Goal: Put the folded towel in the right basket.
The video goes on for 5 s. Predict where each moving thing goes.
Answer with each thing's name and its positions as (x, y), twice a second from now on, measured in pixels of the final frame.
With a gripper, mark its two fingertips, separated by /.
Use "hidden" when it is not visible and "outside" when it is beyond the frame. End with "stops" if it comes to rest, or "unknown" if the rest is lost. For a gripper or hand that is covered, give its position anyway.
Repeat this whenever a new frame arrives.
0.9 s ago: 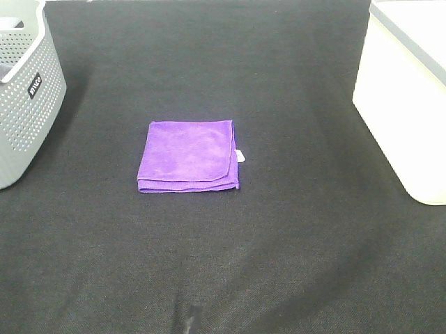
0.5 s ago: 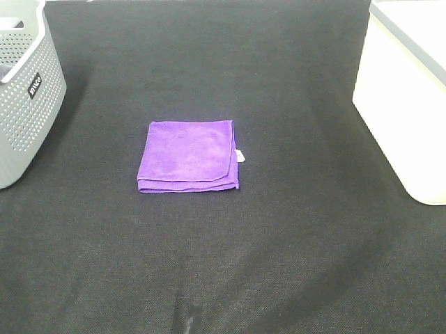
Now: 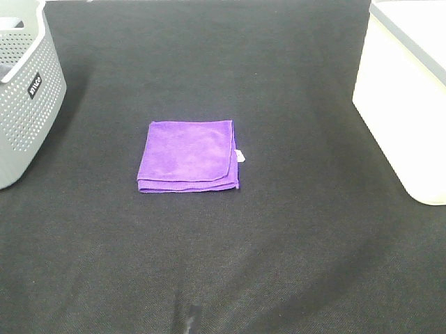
black robot gripper: outside outside outside outside outside outside outside (362, 41)/(420, 78) (264, 89)/(316, 114) (214, 129)/(261, 142) (217, 144)/(261, 154)

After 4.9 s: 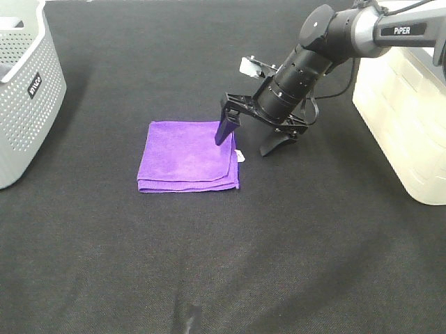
folded purple towel: (189, 156) (189, 156) (185, 157) (197, 109) hidden hidden hidden hidden hidden hidden hidden
black robot gripper: (218, 144)/(263, 154) (208, 141)/(248, 154) (198, 152)/(216, 153) (200, 96)/(207, 94) outside outside outside outside outside outside outside

